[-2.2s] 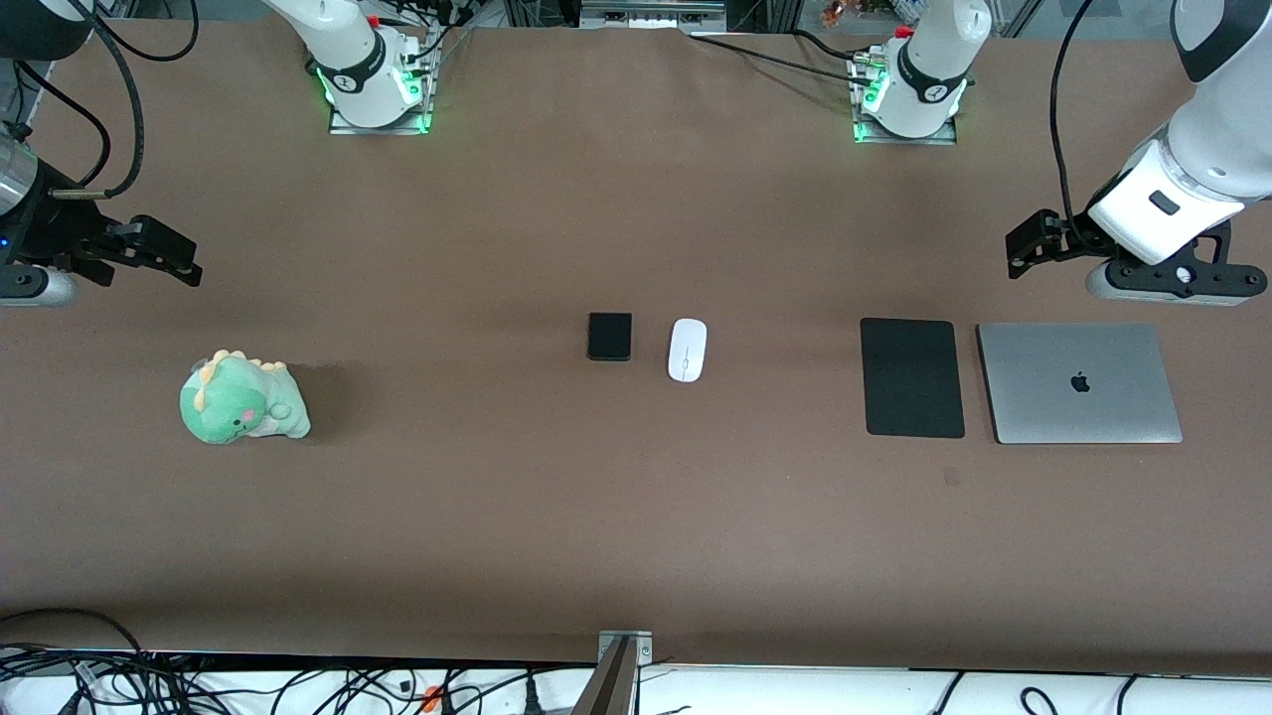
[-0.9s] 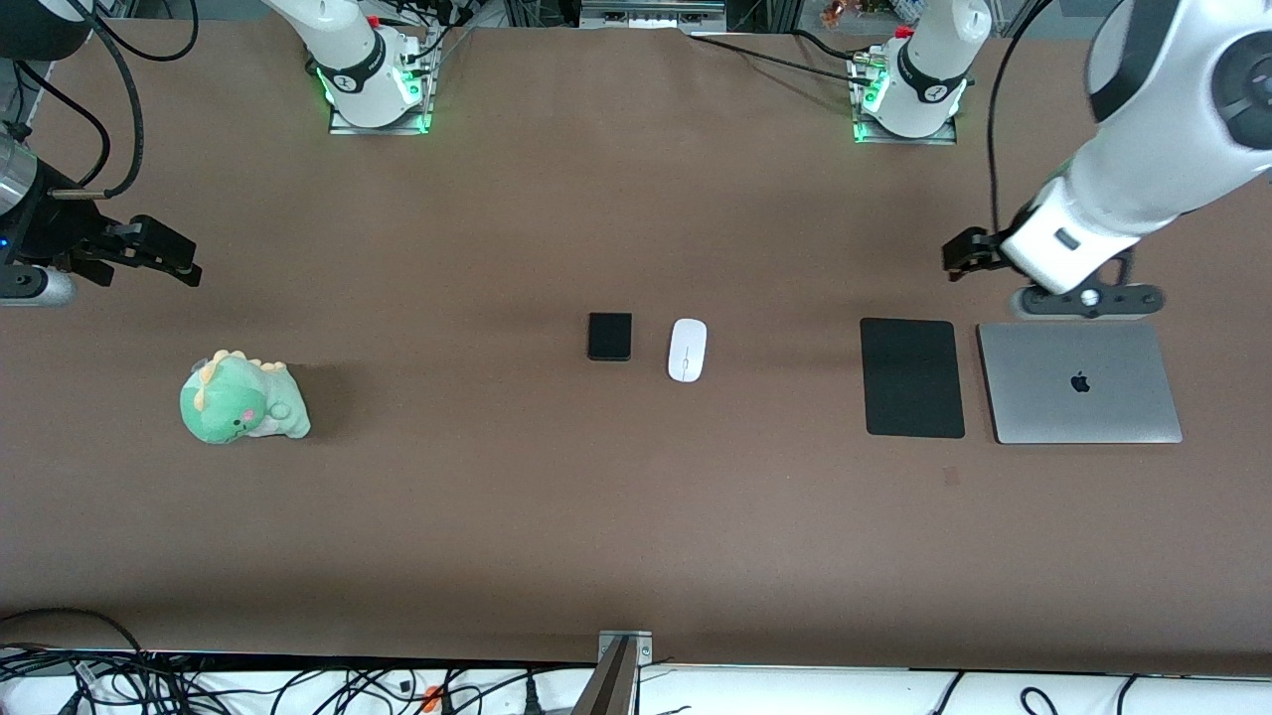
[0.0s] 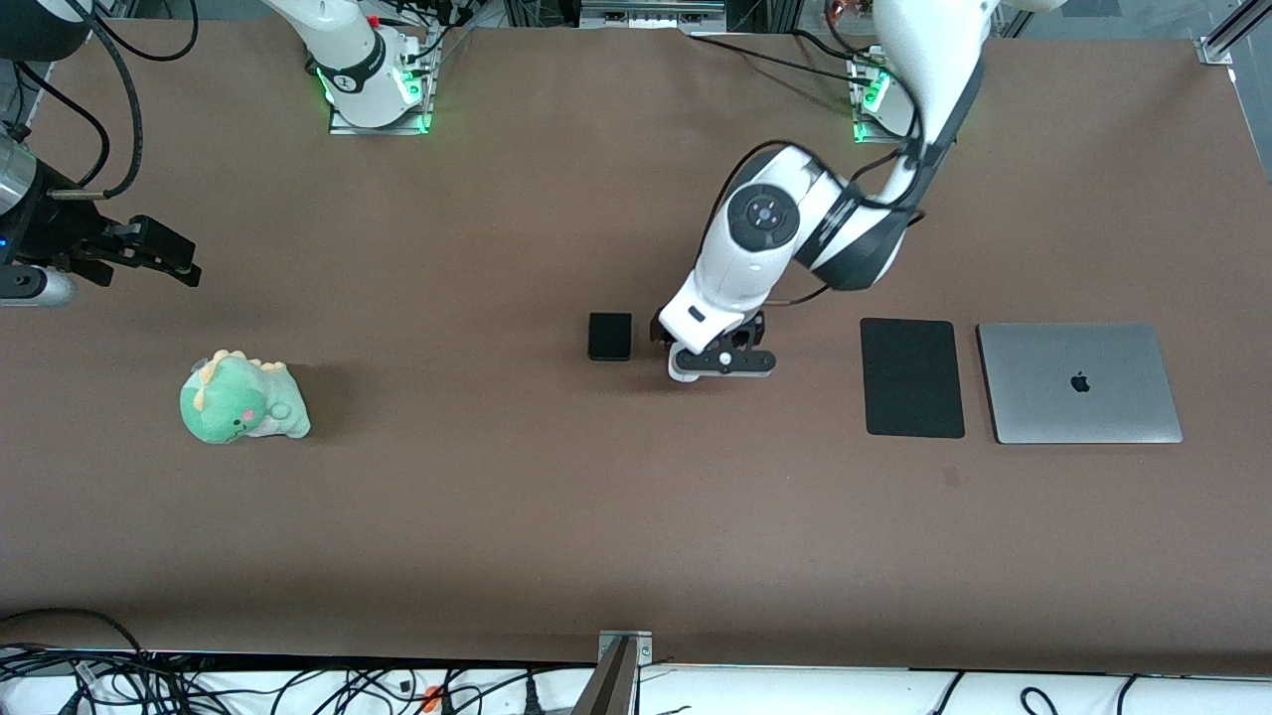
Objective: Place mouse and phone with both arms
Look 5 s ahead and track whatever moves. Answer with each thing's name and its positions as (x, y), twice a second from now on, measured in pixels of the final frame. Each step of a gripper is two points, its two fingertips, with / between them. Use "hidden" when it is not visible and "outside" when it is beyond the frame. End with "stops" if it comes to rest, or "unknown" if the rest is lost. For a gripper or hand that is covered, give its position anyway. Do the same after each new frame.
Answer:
white computer mouse: (688, 350) (688, 350) (688, 350) (688, 350) hidden (908, 350) (931, 361) (934, 374) (920, 379) stops
robot's left gripper: (669, 344)/(727, 346) (652, 349)/(704, 350) (653, 353)/(703, 357) (662, 356)/(694, 358) (701, 348)/(737, 347) (823, 354)/(864, 354) (923, 371)/(964, 375) (910, 388)/(945, 392) (895, 384)/(927, 389) (892, 381)/(931, 386) (898, 393)/(951, 400)
robot's right gripper: (114, 279)/(194, 280) (114, 279)/(194, 279) (114, 279)/(194, 279) (114, 278)/(195, 279) (114, 278)/(195, 279) (126, 281)/(205, 281) (191, 282)/(268, 276) (232, 287)/(306, 278) (386, 333)/(451, 335) (526, 357)/(582, 366) (580, 347)/(633, 351)

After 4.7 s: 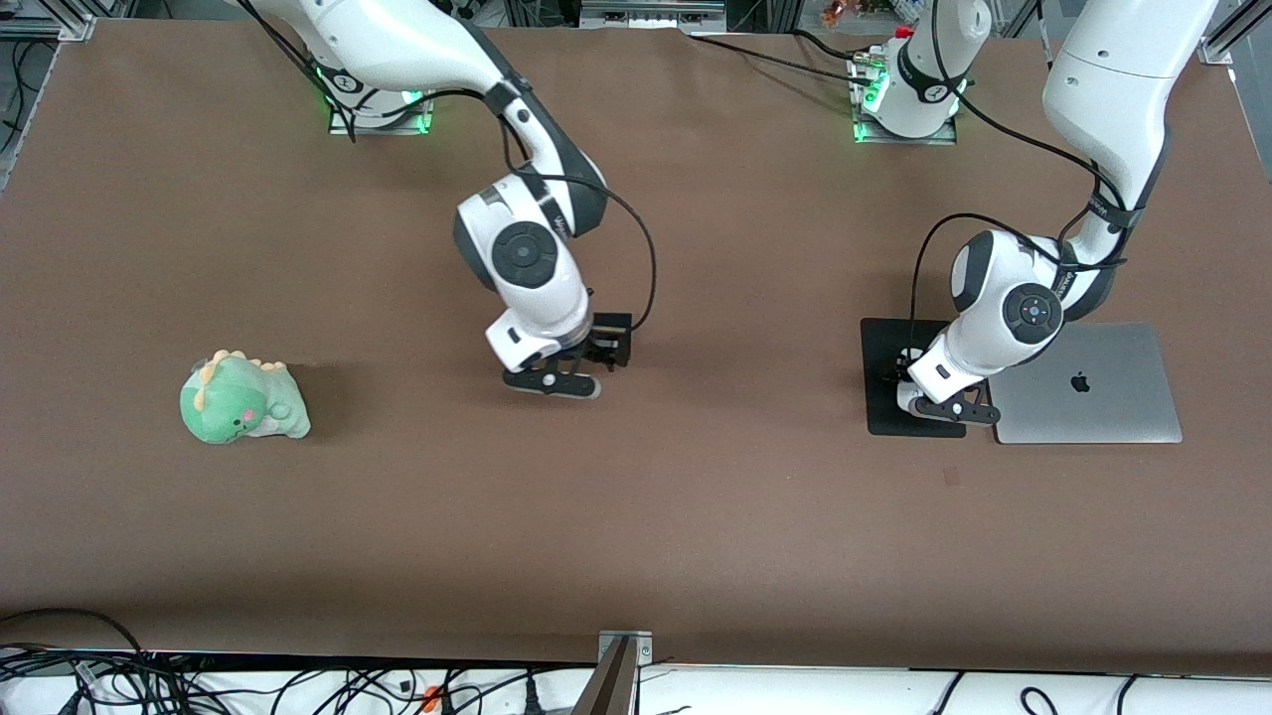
small black phone: (610, 336) (610, 336) (610, 336) (610, 336) hidden hidden (411, 381) (390, 377) stops
robot's left gripper: (888, 381)/(936, 388) (913, 395)/(968, 402) (964, 417)/(1028, 423) (976, 418)/(1041, 423) (979, 404)/(1047, 410) (998, 389)/(1069, 395) (1020, 366)/(1096, 373) (1059, 338)/(1143, 348) (1093, 315)/(1184, 325) (1099, 281)/(1192, 283) (1076, 270)/(1159, 272)
robot's right gripper: (552, 359)/(607, 367) (584, 343)/(635, 345) (586, 339)/(636, 339) (588, 343)/(629, 343) (581, 348)/(622, 348) (517, 376)/(562, 375) (411, 394)/(457, 393) (359, 381)/(402, 382) (356, 381)/(398, 381) (352, 382)/(404, 381) (339, 372)/(394, 373)

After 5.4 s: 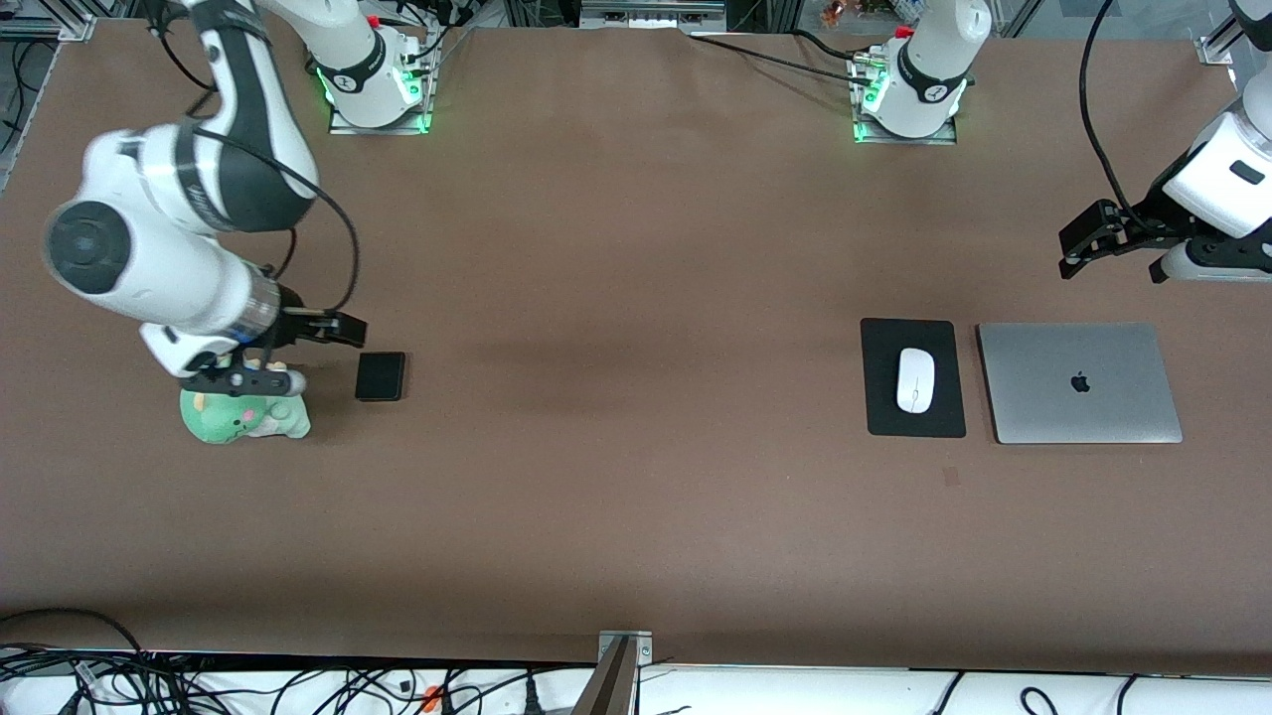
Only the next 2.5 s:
robot's right gripper: (293, 337)/(355, 340) (204, 285)/(272, 292) (137, 247)/(209, 255) (104, 245)/(180, 255) (99, 247)/(176, 256) (94, 252)/(172, 261)

